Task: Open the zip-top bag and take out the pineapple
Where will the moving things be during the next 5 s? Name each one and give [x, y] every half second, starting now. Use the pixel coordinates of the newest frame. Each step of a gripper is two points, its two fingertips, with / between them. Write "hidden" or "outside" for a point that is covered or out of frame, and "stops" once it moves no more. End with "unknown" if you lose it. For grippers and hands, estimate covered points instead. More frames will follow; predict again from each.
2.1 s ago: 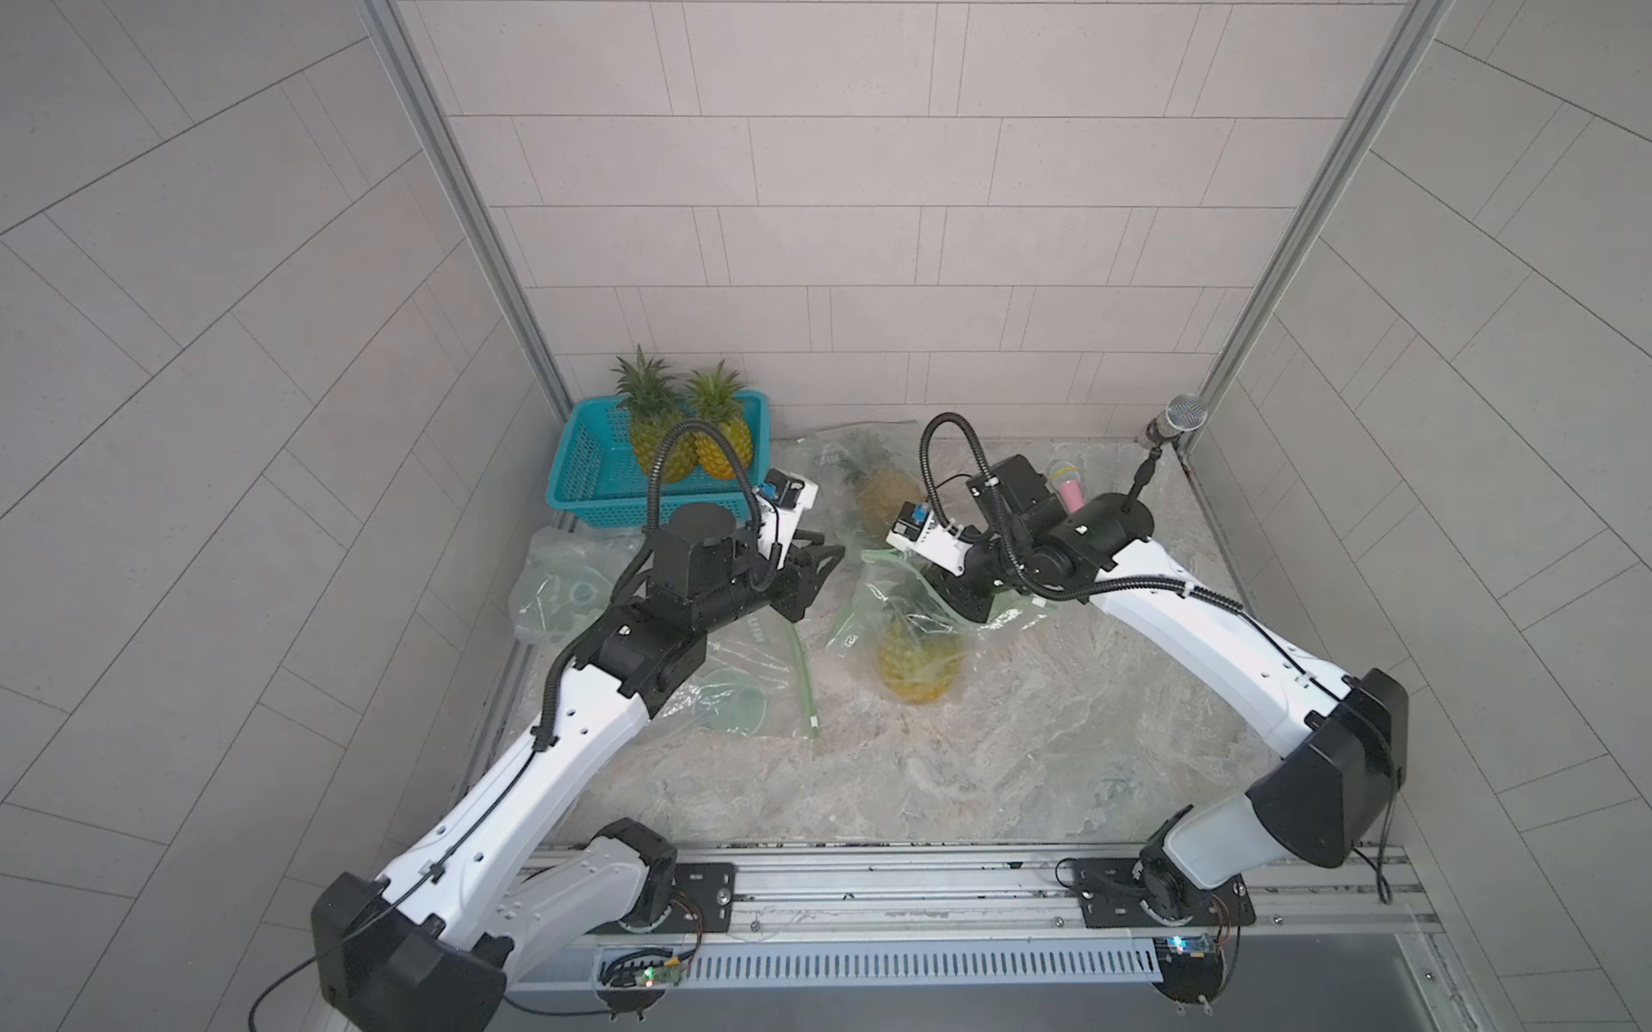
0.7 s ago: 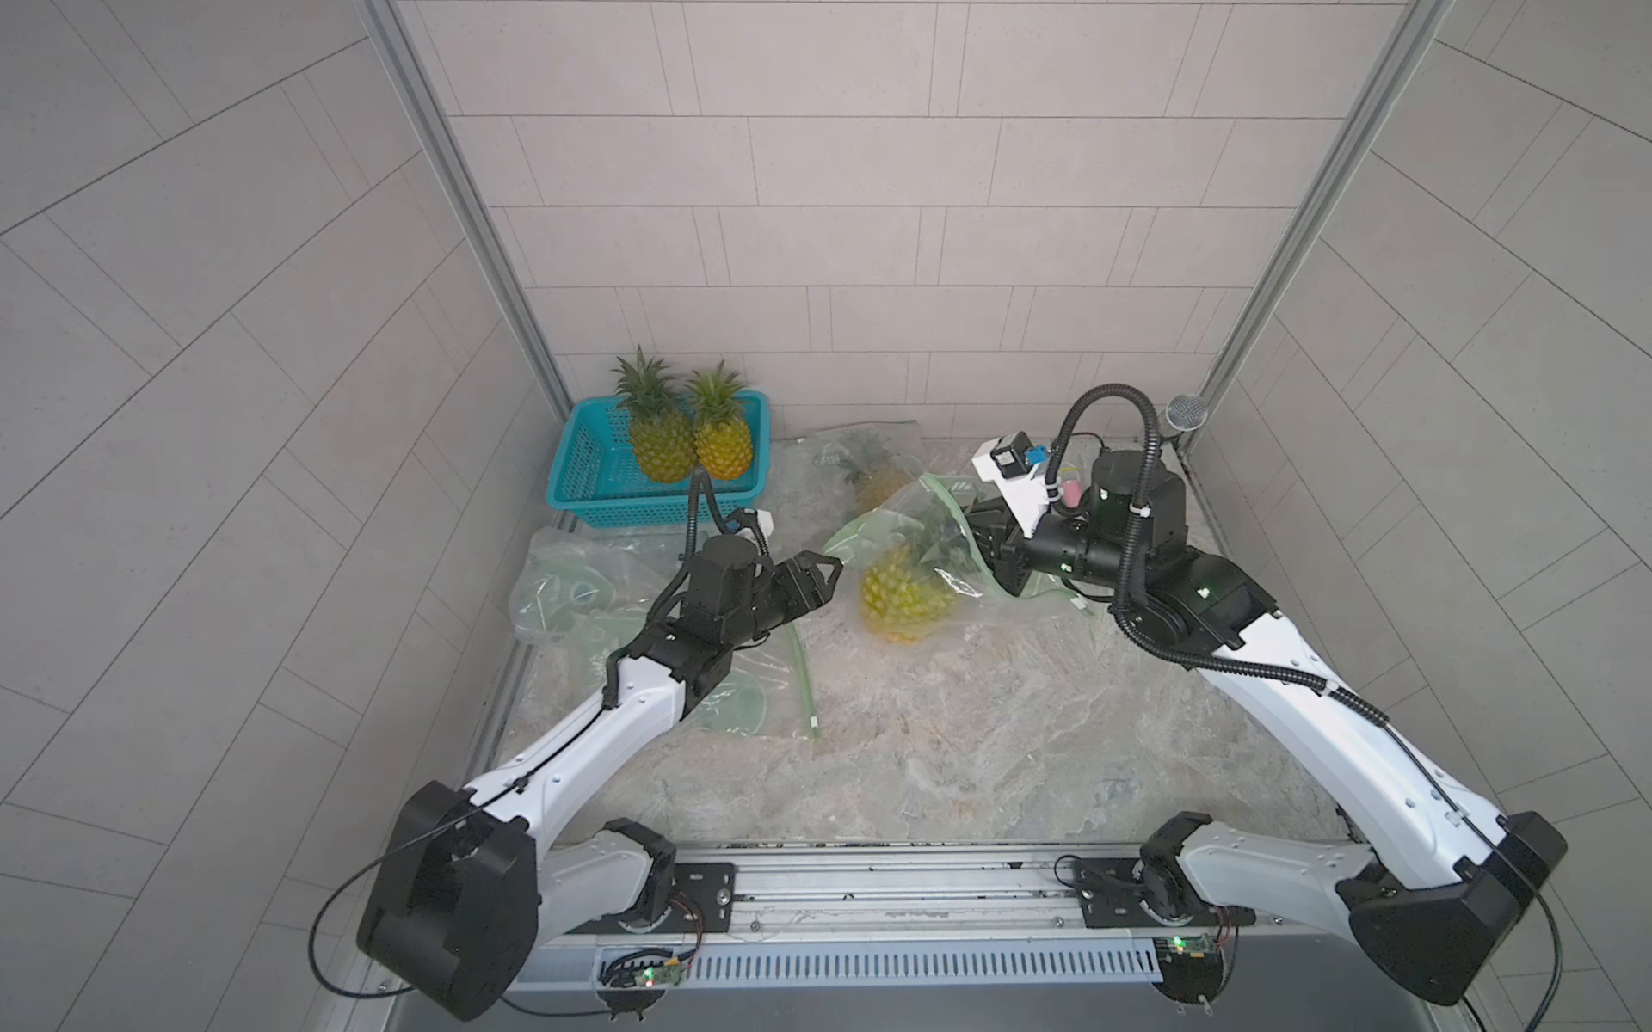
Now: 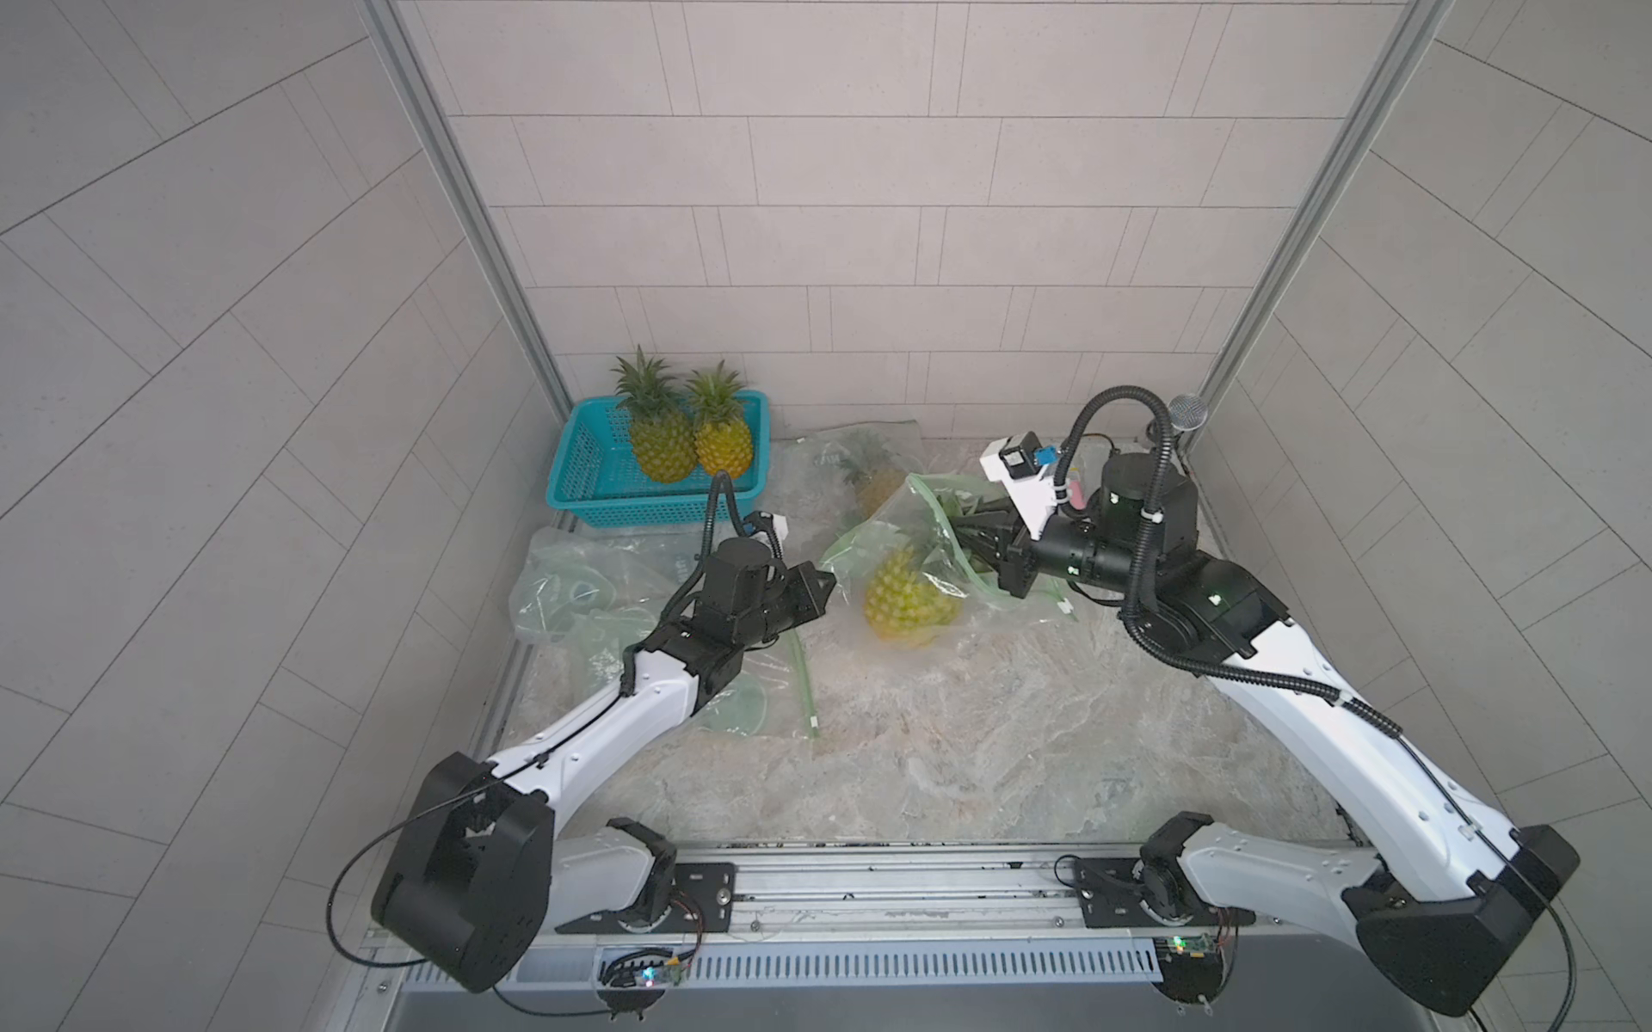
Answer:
yellow pineapple: [924, 575] [945, 572] [942, 568] [958, 562] [976, 560] [981, 560] [991, 563] [1003, 565] [1044, 557] [1095, 543] [1104, 538]
clear zip-top bag: [927, 565] [921, 578] [916, 583] [914, 586] [901, 591] [893, 596] [887, 599] [886, 604] [910, 610] [962, 618] [1018, 633]
left gripper: [836, 580]/[834, 575] [821, 599]/[818, 594] [816, 604]/[813, 599] [813, 609]/[810, 604] [803, 614]/[800, 609] [798, 617]/[795, 611] [791, 617]/[789, 611] [787, 617]/[785, 611] [801, 606]/[798, 601] [845, 593]/[842, 588] [904, 599]/[901, 594]
right gripper: [950, 529]/[953, 519] [974, 529]/[976, 518] [983, 524]/[986, 513] [1001, 526]/[1004, 516] [1017, 526]/[1020, 516] [1032, 529]/[1035, 519] [1047, 532]/[1050, 522] [1060, 533]/[1062, 523] [1087, 524]/[1090, 514] [1121, 512]/[1126, 502] [1127, 509]/[1132, 498]

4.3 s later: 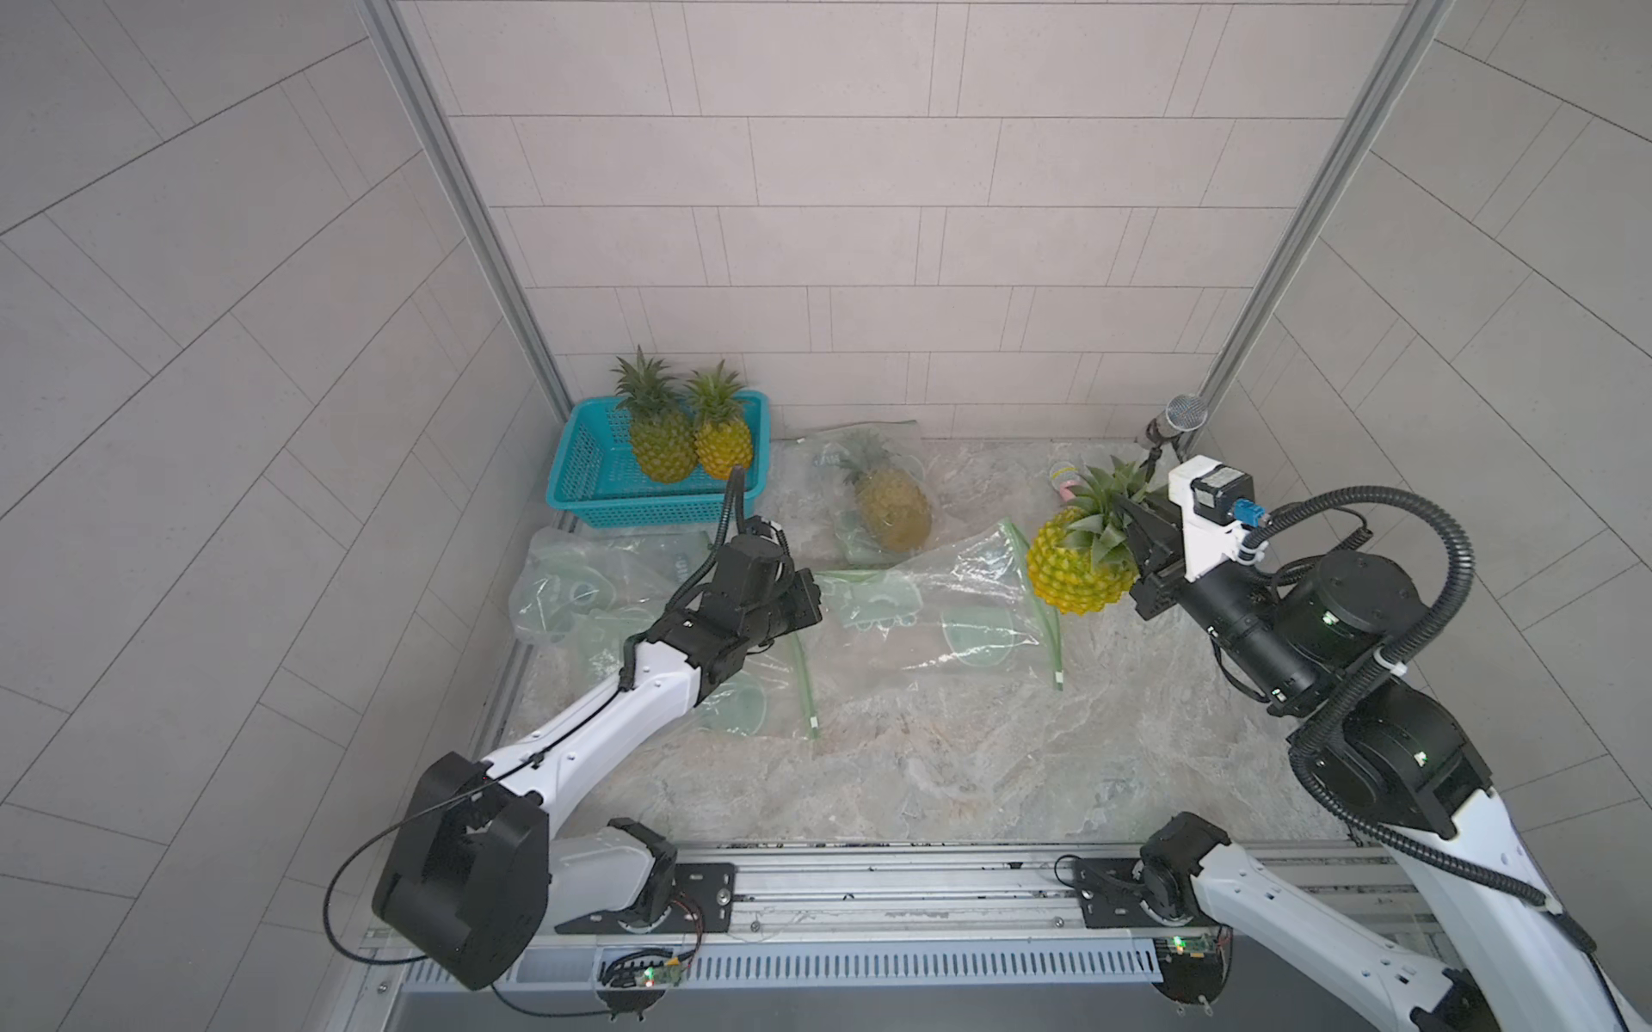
yellow pineapple: [1092, 544] [1100, 540] [1109, 536] [1118, 531] [1103, 538] [1005, 574] [946, 628] [916, 654] [907, 654] [867, 628] [783, 547]
clear zip-top bag: [939, 611] [995, 627] [1051, 642] [1107, 658] [1097, 647] stops
left gripper: [821, 591]/[818, 586] [880, 597]/[878, 592] [940, 603]/[937, 598] [999, 609]/[996, 604] [995, 587]/[990, 574] [938, 585]/[922, 576] [939, 625]/[914, 607] [946, 641]/[923, 614] [929, 626]/[918, 610] [897, 589]/[887, 578] [800, 502]/[789, 494]
right gripper: [1118, 513]/[1123, 503] [1125, 510]/[1130, 500] [1132, 507]/[1137, 496] [1138, 503]/[1144, 493] [1113, 507]/[1118, 497] [1023, 529]/[1028, 519] [950, 567]/[953, 557] [920, 586]/[923, 575] [914, 582]/[919, 568] [943, 558]/[960, 522] [973, 531]/[1001, 496]

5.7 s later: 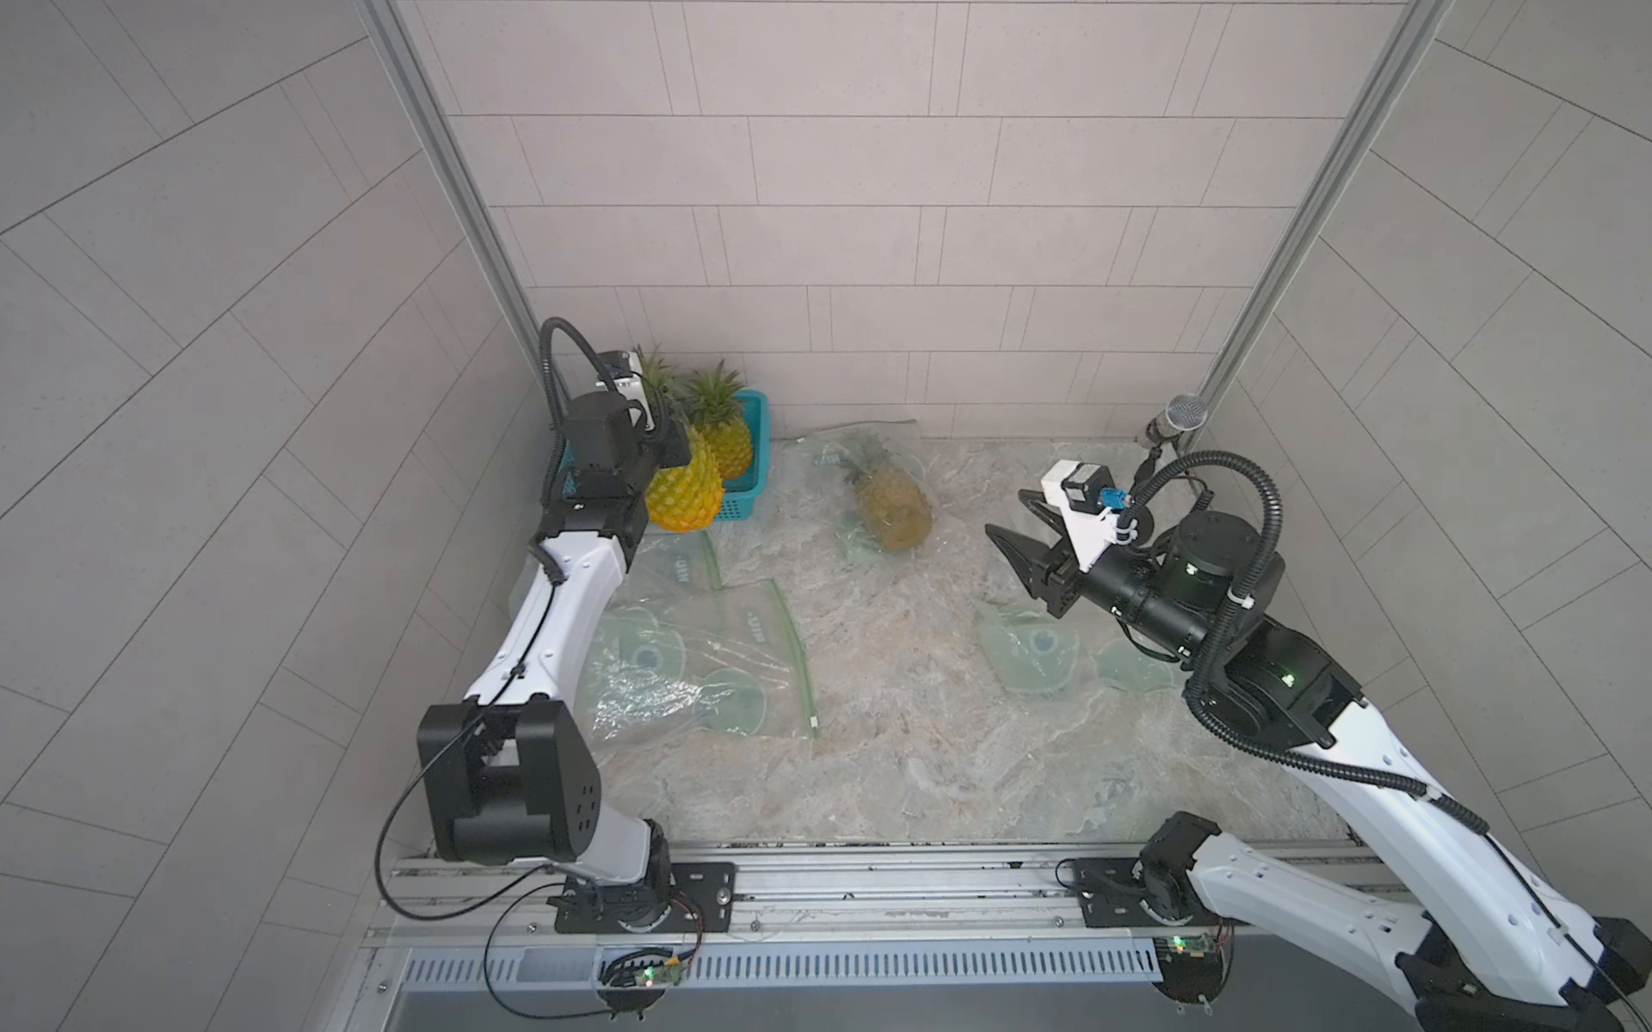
left gripper: [684, 421]/[671, 415] [694, 400]/[681, 395] [694, 410]/[681, 405] [694, 421]/[681, 415] [694, 431]/[681, 426] [695, 438]/[681, 431] [701, 448]/[681, 438] [707, 451]/[681, 438] [706, 444]/[678, 429] [705, 436]/[676, 421] [687, 475]/[663, 451]
right gripper: [986, 526]/[1017, 493] [986, 531]/[1020, 498] [984, 534]/[1018, 500] [983, 537]/[1016, 501] [981, 539]/[1014, 503] [977, 545]/[1011, 512] [974, 546]/[1008, 513] [965, 540]/[999, 512] [951, 528]/[980, 507] [937, 516]/[960, 503] [893, 470]/[911, 454]

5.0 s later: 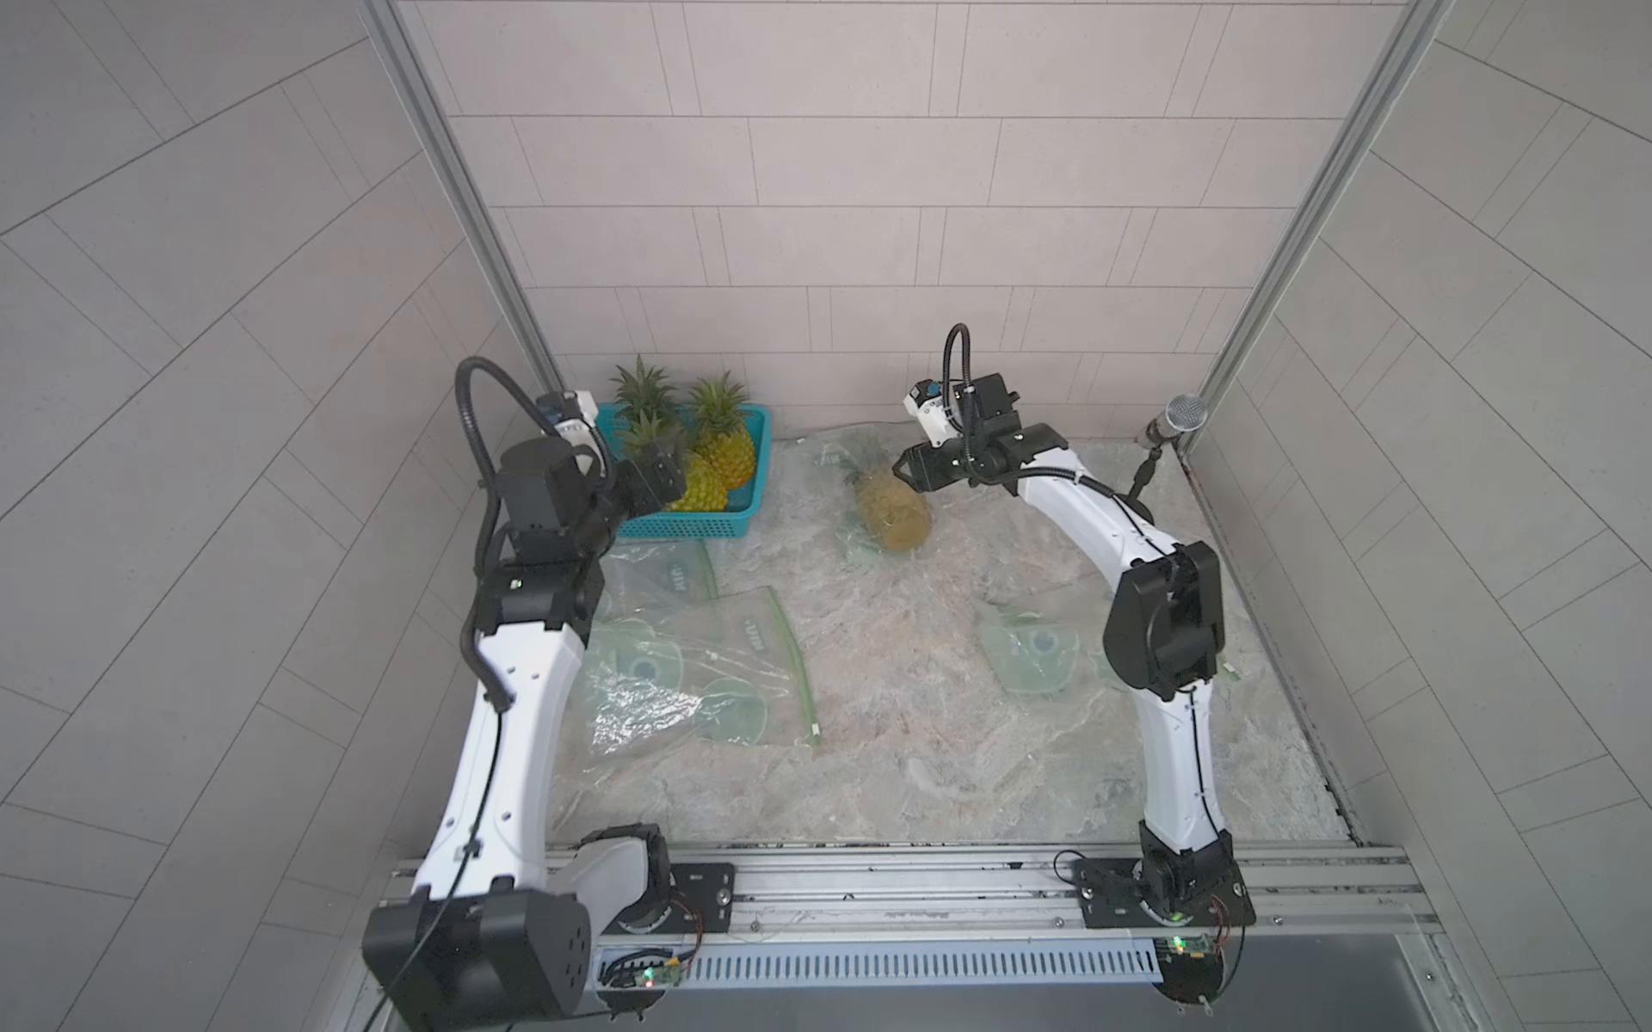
brownish pineapple: [885, 498] [888, 498] [904, 529] [939, 592] stops
clear zip-top bag: [860, 490] [862, 490] [882, 517] [920, 572] stops
left gripper: [687, 475]/[663, 451] [713, 560]/[689, 537] [757, 555]/[733, 541] [818, 558]/[801, 541] [840, 571]/[824, 548] [843, 563]/[828, 542] [835, 564]/[822, 546] [828, 565]/[817, 549] [827, 561]/[819, 547] stops
right gripper: [893, 470]/[911, 454] [883, 467]/[893, 459] [905, 489]/[911, 484] [926, 540]/[930, 535] [931, 555]/[933, 550] [927, 554]/[929, 549] stops

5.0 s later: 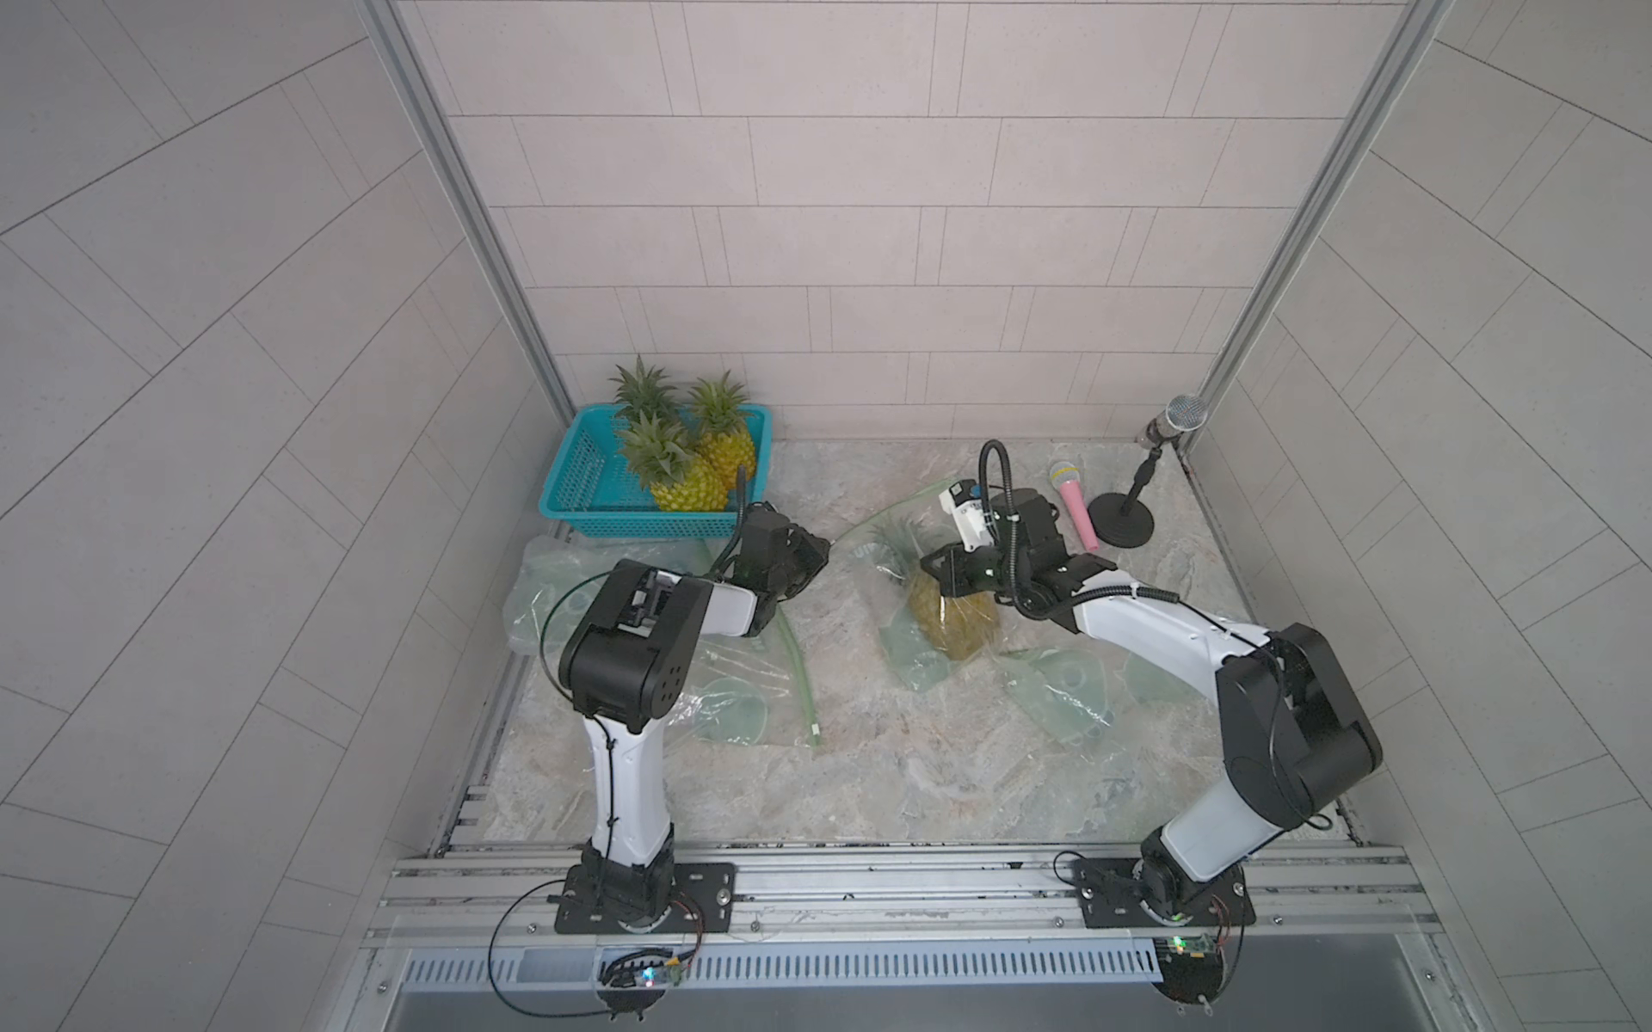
brownish pineapple: [942, 599] [942, 599] [942, 599] [939, 598] [881, 553] [849, 534] [856, 551] [865, 569] [868, 574] [932, 597] [963, 632]
clear zip-top bag: [927, 580] [928, 580] [928, 580] [926, 578] [871, 537] [852, 517] [860, 531] [869, 547] [878, 549] [931, 565] [955, 602]
left gripper: [831, 550]/[826, 542] [841, 550]/[836, 544] [851, 551]/[846, 545] [855, 544]/[851, 538] [830, 472]/[827, 467] [854, 464]/[852, 459] [869, 490]/[867, 485] [875, 513]/[874, 508] [872, 513]/[870, 508] [852, 511]/[849, 504] [831, 525]/[828, 518]
right gripper: [919, 562]/[921, 557] [917, 564]/[921, 559] [915, 566]/[920, 561] [914, 565]/[921, 559] [965, 538]/[986, 528] [1025, 537]/[1051, 531] [993, 543]/[1014, 531] [949, 544]/[965, 527] [945, 528]/[952, 519] [950, 528]/[951, 522] [945, 563]/[945, 558]

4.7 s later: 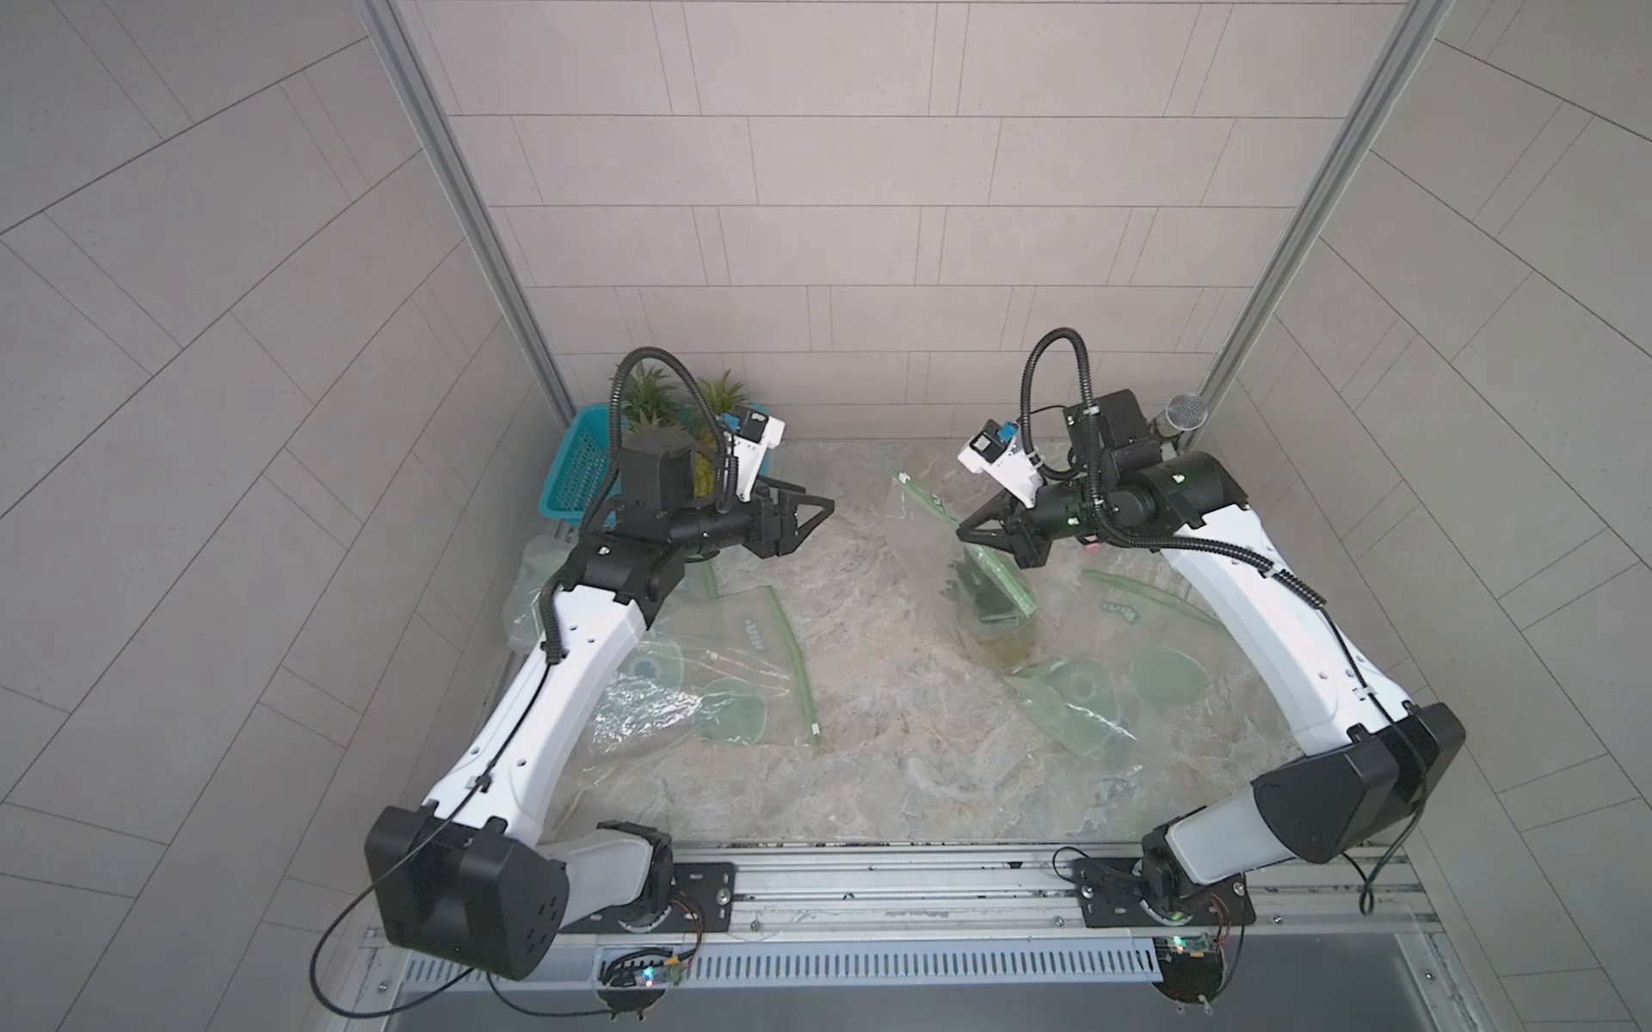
brownish pineapple: [994, 617] [942, 642] [927, 653] [925, 651] [923, 650] [921, 650] [921, 653] [919, 653] [917, 651] [907, 646] [898, 642]
clear zip-top bag: [978, 580] [939, 617] [929, 632] [928, 630] [927, 630] [927, 630] [927, 632] [924, 632] [922, 630] [912, 622] [903, 614]
left gripper: [834, 508]/[831, 501] [829, 537]/[826, 529] [834, 596]/[823, 555] [831, 585]/[827, 566] [831, 580]/[831, 575] [834, 583]/[834, 578] [834, 583]/[834, 578] [834, 580]/[834, 575] [830, 572]/[830, 567] [820, 559]/[820, 553] [810, 547]/[810, 542]
right gripper: [958, 537]/[958, 531] [937, 580]/[937, 575] [932, 593]/[932, 588] [929, 589]/[929, 583] [909, 584]/[910, 568] [867, 570]/[872, 534] [834, 578]/[836, 552] [826, 578]/[826, 573] [826, 569]/[826, 564] [851, 564]/[851, 557] [875, 560]/[875, 552]

